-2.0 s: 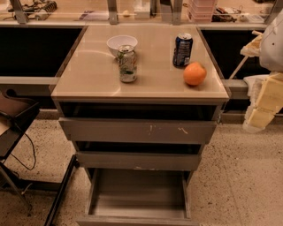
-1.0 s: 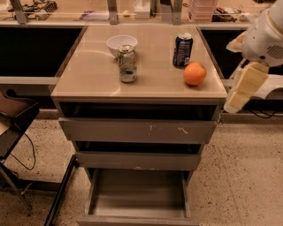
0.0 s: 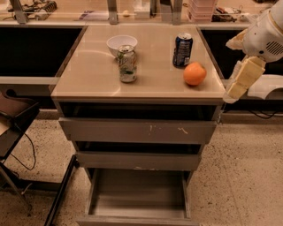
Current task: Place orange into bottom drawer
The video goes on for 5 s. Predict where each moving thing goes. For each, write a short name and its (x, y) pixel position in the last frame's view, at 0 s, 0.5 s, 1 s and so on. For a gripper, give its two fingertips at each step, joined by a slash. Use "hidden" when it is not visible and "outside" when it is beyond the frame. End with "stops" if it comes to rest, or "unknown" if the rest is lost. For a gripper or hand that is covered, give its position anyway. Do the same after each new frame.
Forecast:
orange: (195, 74) (195, 74) (195, 74) (195, 74) (195, 74) (195, 74) (195, 74) (198, 72) (210, 67) (222, 63) (237, 51)
robot gripper: (229, 99)/(227, 45) (215, 91)/(208, 49) (200, 85)/(195, 48) (194, 81)/(191, 46) (196, 85)/(195, 53) (197, 87)/(196, 59) (193, 86)/(191, 63) (194, 81)/(194, 64) (205, 78)/(204, 60) (216, 75)/(214, 57) (227, 68)/(231, 40)

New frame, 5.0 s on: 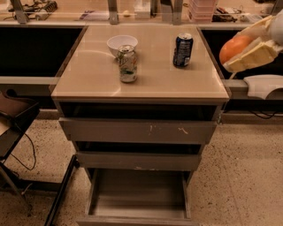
orange: (237, 51) (247, 78) (252, 94) (236, 106) (223, 145) (209, 176) (203, 181) (198, 193) (184, 211) (185, 209) (183, 204)
robot gripper: (227, 68)/(231, 40) (236, 95)/(244, 62) (241, 111)/(248, 79) (222, 125)/(233, 86) (209, 161)/(223, 127) (198, 189)/(210, 162) (193, 195)/(204, 167) (188, 206)/(199, 179) (176, 222)/(186, 198) (177, 217)/(188, 198) (174, 212)/(186, 195)

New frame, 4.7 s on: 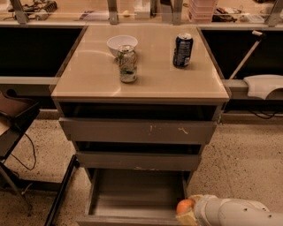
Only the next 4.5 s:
orange: (186, 208) (181, 202) (176, 198) (170, 196) (164, 193) (161, 196) (158, 198) (159, 197) stops
robot gripper: (178, 217)/(189, 198) (173, 210)/(185, 193) (167, 205)/(180, 190) (162, 202)/(174, 188) (157, 200)/(168, 186) (154, 202)/(164, 190) (152, 204)/(161, 193) (152, 202)/(160, 192) stops

